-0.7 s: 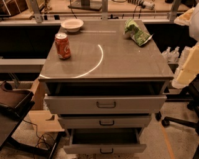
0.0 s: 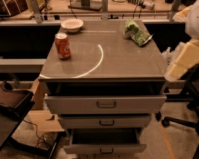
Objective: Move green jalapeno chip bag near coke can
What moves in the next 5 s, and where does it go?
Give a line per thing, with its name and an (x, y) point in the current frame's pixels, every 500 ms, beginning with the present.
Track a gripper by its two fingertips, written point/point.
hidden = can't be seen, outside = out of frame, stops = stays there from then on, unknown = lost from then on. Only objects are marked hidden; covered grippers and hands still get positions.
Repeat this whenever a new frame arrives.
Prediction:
green jalapeno chip bag: (137, 33) (137, 33) (137, 33) (137, 33) (137, 33) (137, 33) (137, 33) (137, 33) (137, 33) (136, 33) (133, 33)
robot gripper: (168, 78)/(174, 18) (156, 59)/(173, 10) (143, 41)/(172, 2) (140, 36)/(169, 4) (136, 35)/(165, 7) (128, 40)/(154, 16) (125, 44)/(148, 22) (124, 46)/(145, 25) (125, 45)/(145, 27) (124, 44)/(141, 28) (124, 42)/(136, 30)

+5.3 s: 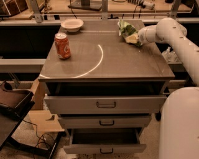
green jalapeno chip bag: (132, 33) (131, 32) (131, 32) (135, 28) (139, 23) (139, 22) (126, 33) (110, 43) (96, 49) (89, 52) (83, 55)
robot gripper: (126, 40)/(133, 32) (128, 39)/(132, 34) (129, 38)/(132, 34) (134, 34)/(137, 28) (138, 30)/(142, 23) (139, 29)/(144, 20) (129, 39)/(133, 29) (116, 50)/(119, 38) (103, 56)/(106, 42) (96, 58)/(98, 45) (90, 60)/(92, 47)

